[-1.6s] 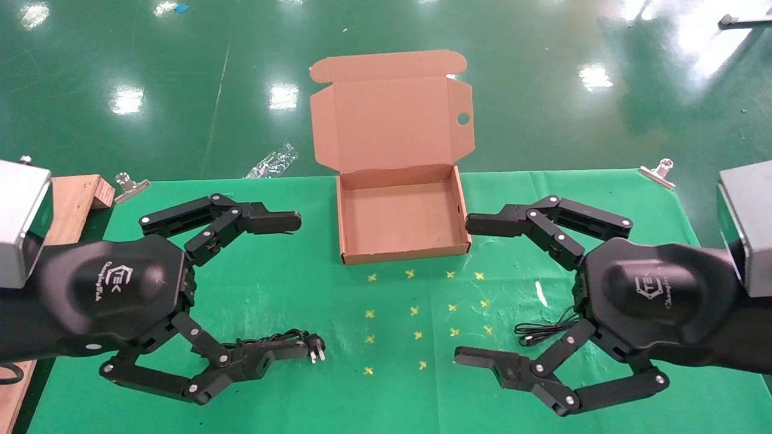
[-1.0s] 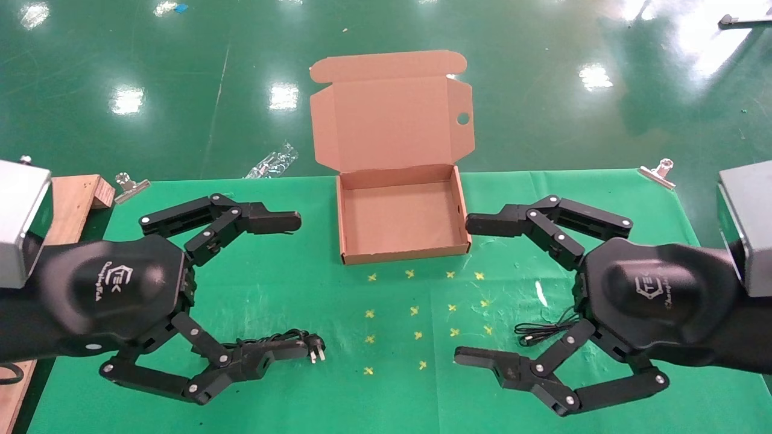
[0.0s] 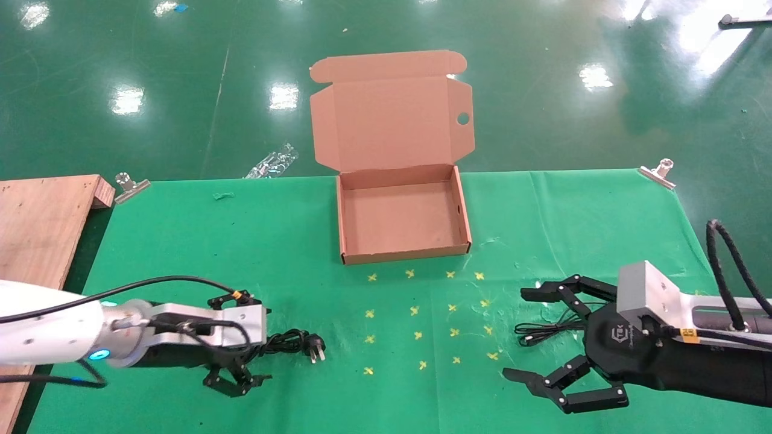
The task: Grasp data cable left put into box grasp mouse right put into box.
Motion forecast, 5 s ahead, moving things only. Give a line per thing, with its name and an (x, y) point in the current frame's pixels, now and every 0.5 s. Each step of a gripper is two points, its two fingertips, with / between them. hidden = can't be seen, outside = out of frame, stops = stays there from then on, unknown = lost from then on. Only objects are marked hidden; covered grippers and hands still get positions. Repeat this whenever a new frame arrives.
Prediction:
black power cable: (263, 346) (263, 346) (263, 346) (263, 346) (263, 346) (264, 343) (265, 336) (277, 302) (344, 241) (418, 217) (417, 217)
black wired mouse: (594, 328) (594, 328) (594, 328) (594, 328) (594, 328) (594, 327) (593, 324) (606, 300) (613, 244) (579, 200) (548, 183)
robot's left gripper: (265, 375)/(268, 324) (263, 367)/(266, 319) (262, 368)/(264, 320) (262, 368)/(264, 320) (262, 367)/(264, 321) (265, 362)/(266, 327) (267, 350)/(268, 334) (268, 325)/(268, 315) (365, 247)/(365, 237) (411, 225)/(412, 216) (387, 202)/(386, 187)
robot's right gripper: (520, 361)/(532, 299) (534, 368)/(546, 309) (568, 367)/(575, 317) (563, 340)/(570, 295) (562, 338)/(568, 294) (560, 333)/(565, 300) (559, 324)/(561, 309) (572, 284)/(573, 279) (616, 205)/(617, 201) (626, 185)/(628, 181) (586, 150)/(588, 146)

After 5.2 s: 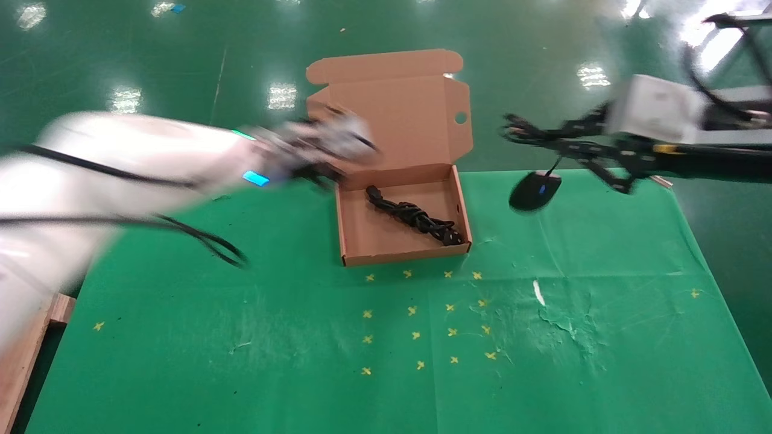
black wired mouse: (536, 176) (438, 209) (381, 230) (398, 227) stops
robot's left gripper: (337, 171)/(332, 151) (273, 147)/(257, 112) (273, 151)/(254, 109) (273, 151)/(253, 108) (273, 151)/(253, 108) (273, 151)/(253, 108) (273, 151)/(253, 108) (281, 176)/(260, 136) (308, 230)/(286, 192) (330, 262)/(310, 219) (328, 292)/(314, 228)
robot's right gripper: (547, 147)/(548, 142) (412, 183)/(413, 179) (407, 193)/(407, 189) (427, 204)/(428, 200) (426, 206)/(428, 197) (423, 212)/(431, 184) (430, 219)/(447, 172) (446, 237)/(466, 177) (471, 297)/(483, 211) (483, 333)/(489, 233) (483, 333)/(489, 233)

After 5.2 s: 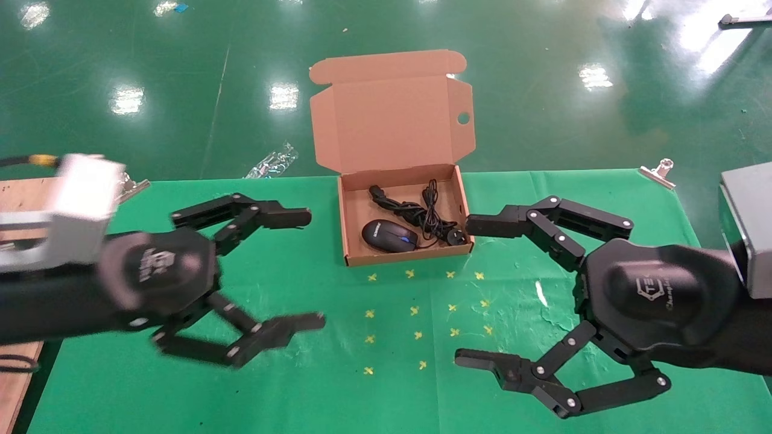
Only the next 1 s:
robot's left gripper: (314, 313)/(306, 233) (284, 353)/(285, 245) (291, 344)/(290, 242)

